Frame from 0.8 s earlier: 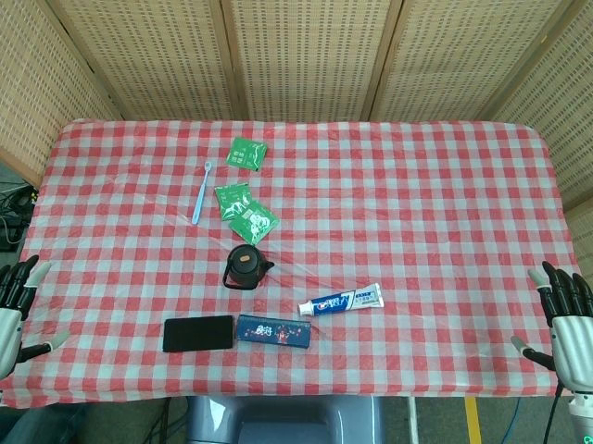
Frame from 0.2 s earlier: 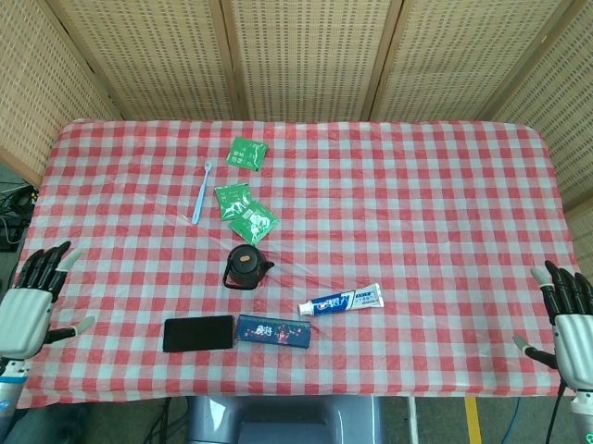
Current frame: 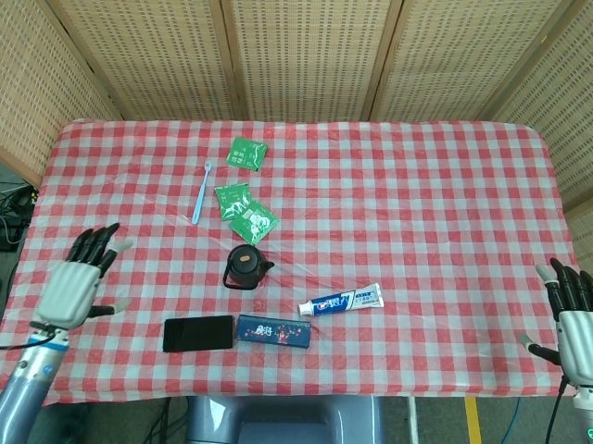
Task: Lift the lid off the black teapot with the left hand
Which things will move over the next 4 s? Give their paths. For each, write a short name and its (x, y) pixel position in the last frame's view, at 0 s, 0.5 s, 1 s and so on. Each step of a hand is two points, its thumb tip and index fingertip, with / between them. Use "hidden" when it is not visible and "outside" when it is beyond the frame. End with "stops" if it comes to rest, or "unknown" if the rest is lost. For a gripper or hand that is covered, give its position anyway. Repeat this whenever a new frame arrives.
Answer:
black teapot lid: (245, 259) (245, 259) (245, 259) (245, 259) (244, 260) (237, 251) (217, 243) (201, 252) (209, 256)
left robot hand: (129, 302)/(132, 242) (211, 274)/(214, 234) (242, 260)/(243, 239) (246, 261)/(247, 249) (244, 264)/(246, 255) (237, 254)/(238, 247) (217, 244)/(218, 238) (201, 253)/(201, 247) (196, 258)/(192, 196)
right robot hand: (520, 336)/(537, 266) (526, 331)/(550, 263) (530, 328)/(555, 261) (532, 327)/(558, 259) (533, 327)/(559, 258) (531, 327)/(558, 259) (529, 328)/(553, 260) (526, 328)/(549, 261) (525, 329)/(548, 262)

